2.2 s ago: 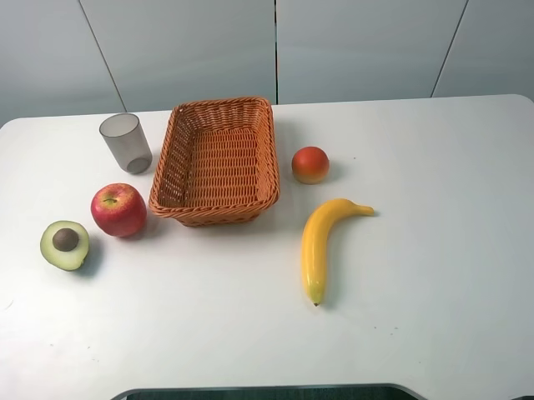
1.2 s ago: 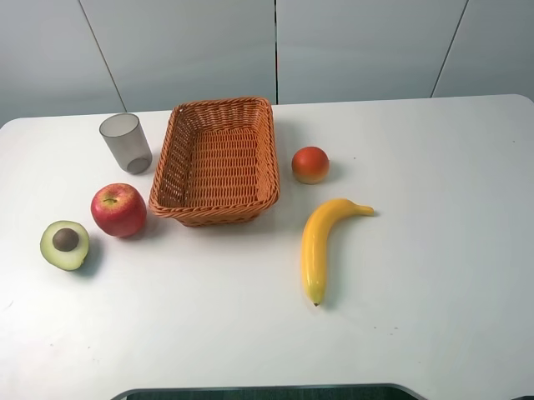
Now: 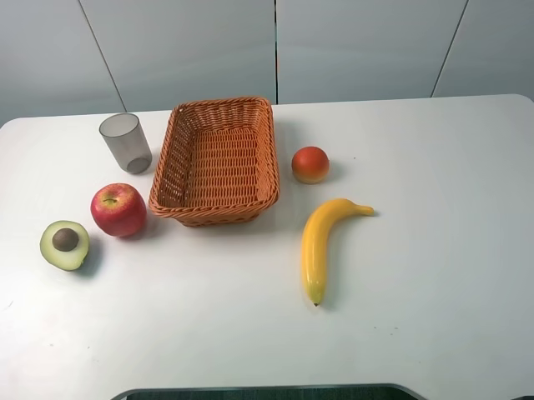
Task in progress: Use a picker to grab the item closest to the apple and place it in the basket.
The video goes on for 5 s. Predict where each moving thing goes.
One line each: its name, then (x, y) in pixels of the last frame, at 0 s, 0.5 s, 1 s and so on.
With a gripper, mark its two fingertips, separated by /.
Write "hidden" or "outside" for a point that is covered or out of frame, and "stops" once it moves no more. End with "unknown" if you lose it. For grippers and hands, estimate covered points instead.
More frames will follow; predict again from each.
black robot gripper: outside (7, 250)/(7, 215) (48, 258)/(44, 227) (56, 246)/(54, 221) (70, 253)/(69, 228) (84, 259)/(83, 235) (92, 254)/(89, 230) (98, 252)/(94, 229) (100, 260)/(98, 237) (98, 261)/(101, 239) (97, 259)/(103, 239)

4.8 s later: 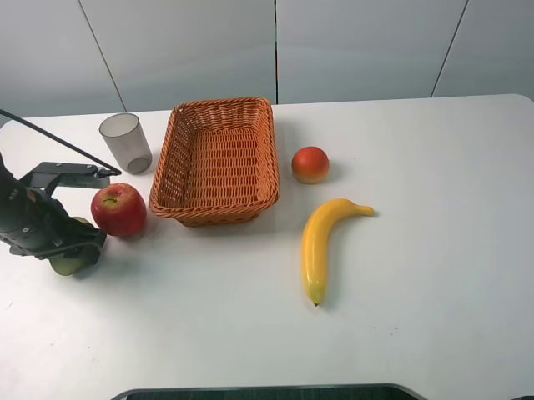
avocado half: (73, 246) (73, 246) (69, 246) (59, 246) (44, 236) (21, 212) (32, 162) (73, 123) (151, 116) (199, 127) (214, 129)
black robot gripper: (97, 259)/(103, 239) (97, 259)/(103, 239) (94, 259)/(100, 239) (86, 260)/(93, 239) (75, 250)/(77, 227) (57, 224)/(50, 199) (72, 176)/(61, 160) (111, 140)/(102, 129) (180, 133)/(175, 117) (222, 141)/(224, 124) (229, 147)/(230, 131)

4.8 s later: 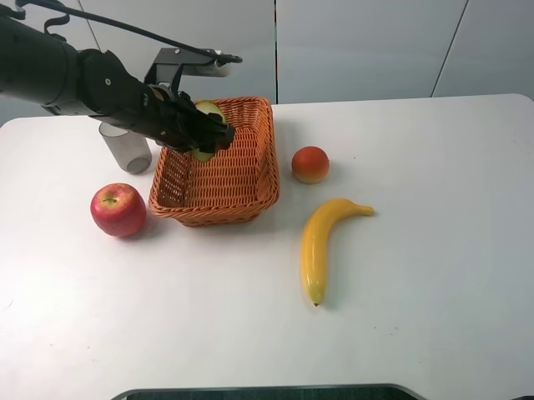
avocado half: (206, 131) (223, 128) (236, 125) stops
black robot gripper: (228, 145)/(231, 132) (231, 149)/(230, 130) (220, 144)/(214, 121) (151, 111)/(138, 88) (87, 97)/(70, 71) outside outside outside outside outside outside

